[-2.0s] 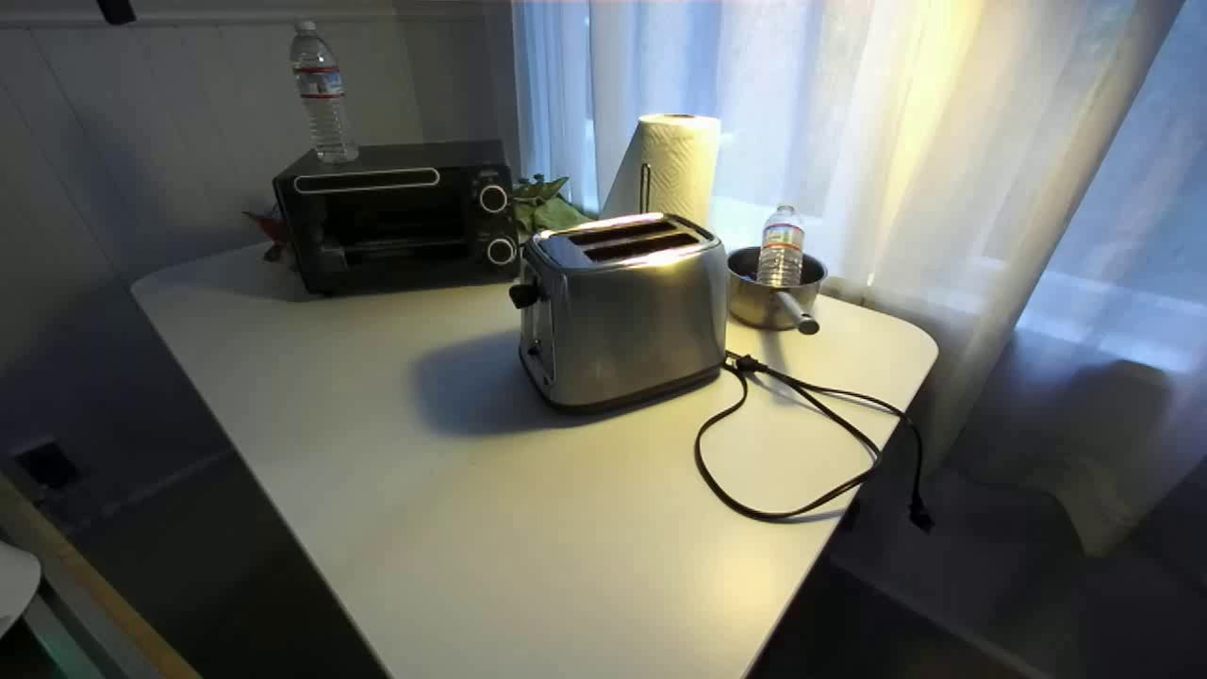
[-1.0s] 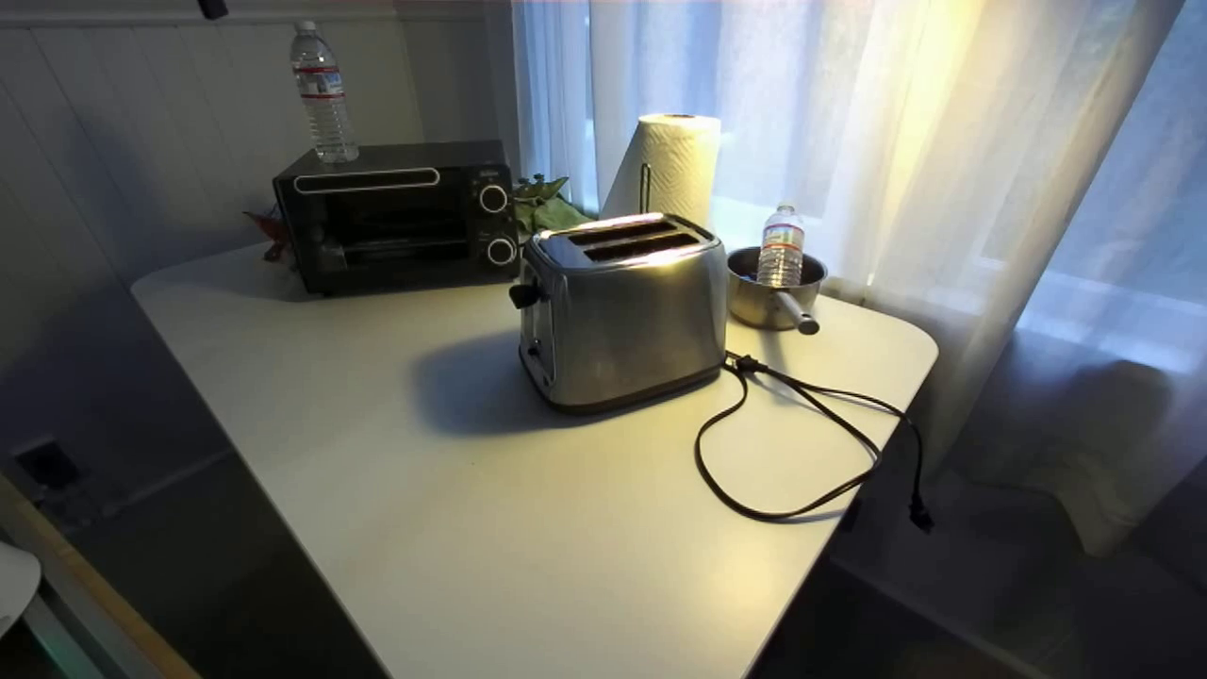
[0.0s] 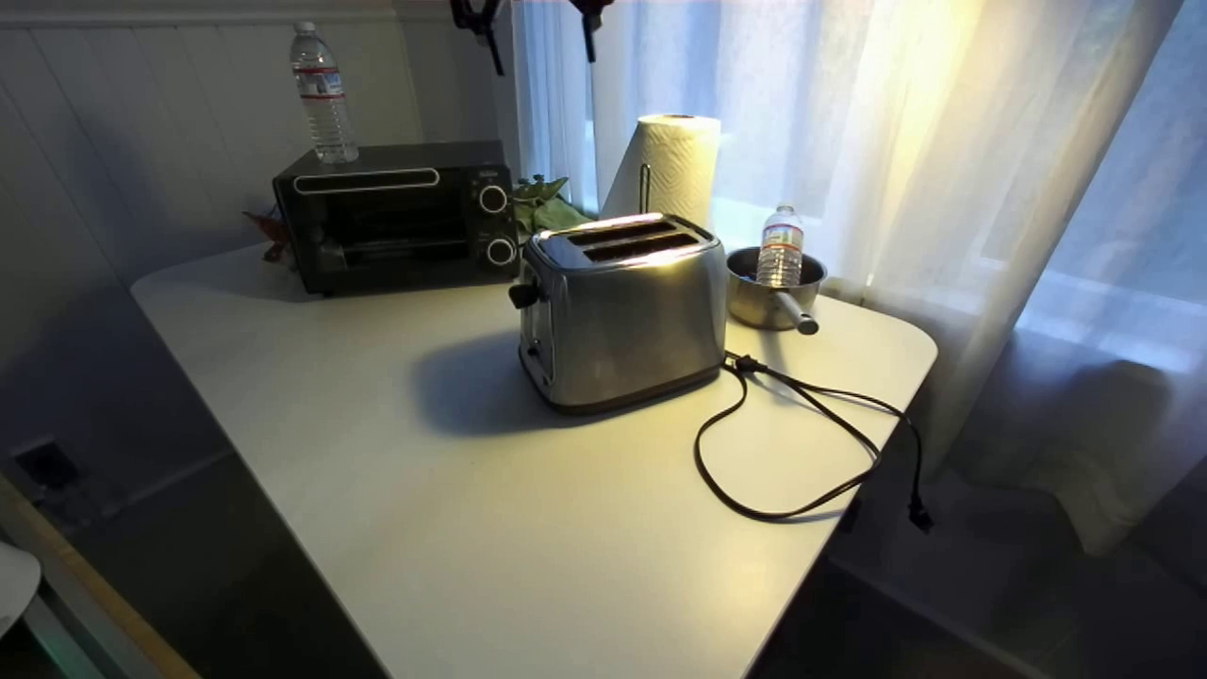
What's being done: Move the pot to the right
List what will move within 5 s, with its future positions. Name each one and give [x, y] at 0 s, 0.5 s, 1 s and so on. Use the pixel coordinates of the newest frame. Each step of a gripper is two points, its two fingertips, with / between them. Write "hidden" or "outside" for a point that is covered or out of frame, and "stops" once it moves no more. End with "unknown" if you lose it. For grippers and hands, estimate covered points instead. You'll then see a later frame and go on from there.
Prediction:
gripper: [593, 59]/[511, 73] [728, 103]/[641, 128] [734, 103]/[647, 128] [749, 137]/[667, 159] [804, 181]/[725, 201] [841, 217]/[763, 231] [841, 261]/[766, 269] [832, 294]/[760, 296] [826, 306]/[758, 306] [804, 321]/[774, 320] [804, 324]/[783, 324]

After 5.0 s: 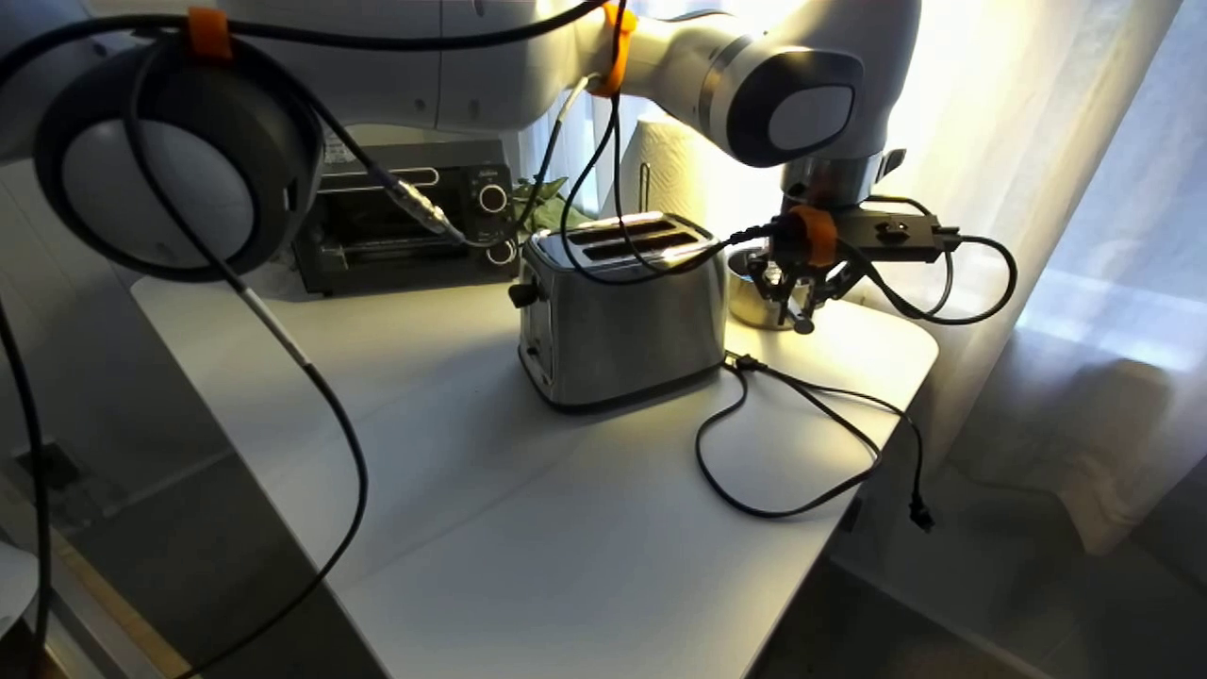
steel saucepan with long handle: [777, 292] [802, 307] [830, 323] [838, 330] [847, 338] [851, 342] [849, 348] [843, 365] [843, 391] [836, 412] [832, 426]
clear plastic water bottle: [783, 260] [809, 274] [839, 289] [849, 296] [858, 303] [862, 306] [858, 309] [842, 319] [827, 339] [810, 359] [800, 372]
black toaster power cord: [809, 438] [809, 438] [809, 438] [809, 438] [809, 438] [809, 438] [809, 441] [801, 453] [772, 464] [738, 471] [709, 481]
gripper: [804, 324]/[783, 324] [833, 345]/[810, 344] [858, 366]/[832, 363] [856, 383]/[830, 376] [887, 393]/[858, 387] [885, 388]/[857, 383] [888, 393]/[859, 388] [914, 431]/[885, 430] [944, 463]/[916, 469] [968, 493]/[944, 503] [983, 508]/[962, 521]

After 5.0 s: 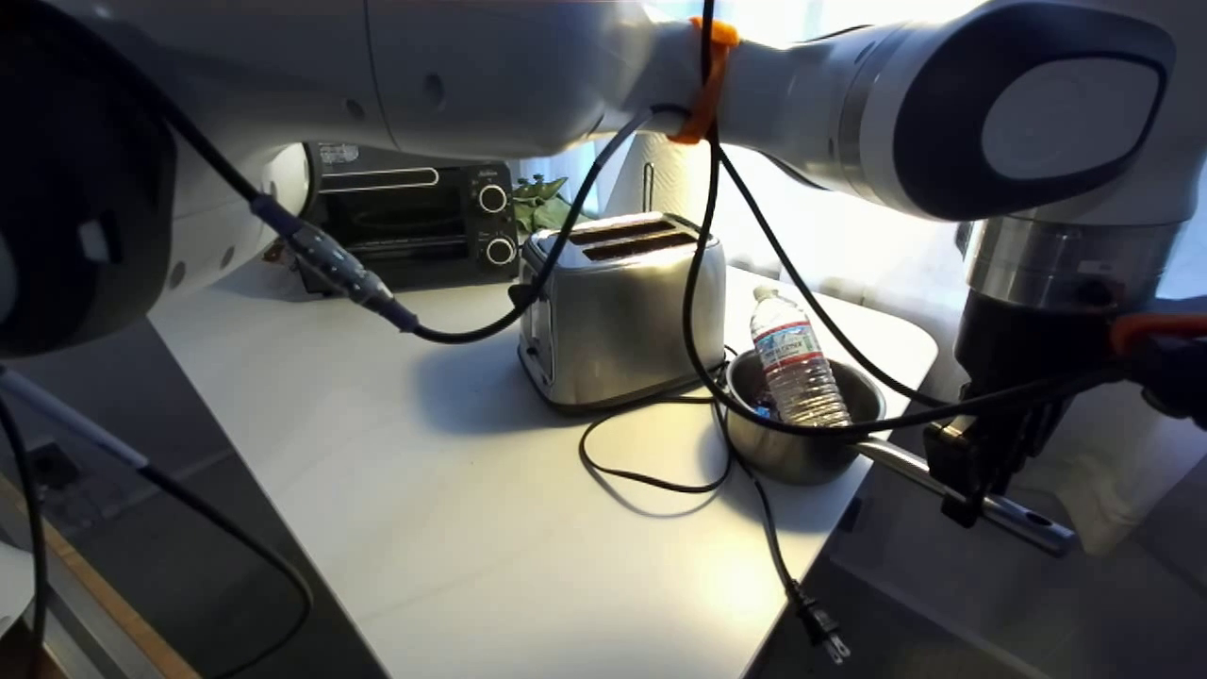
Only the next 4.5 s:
steel saucepan with long handle: [832, 426] [832, 426] [826, 437] [810, 451] [794, 462] stops
clear plastic water bottle: [800, 372] [800, 372] [785, 382] [766, 396] [747, 409] [737, 419] stops
black toaster power cord: [709, 481] [709, 481] [702, 480] [671, 476] [645, 475] stops
gripper: [983, 508]/[962, 521] [983, 508]/[962, 521] [996, 505]/[981, 521] [992, 503]/[988, 523] [976, 490]/[980, 512] [955, 484]/[965, 513] [911, 481]/[934, 547] [913, 449]/[929, 515] [943, 384]/[914, 428] [959, 308]/[881, 330]

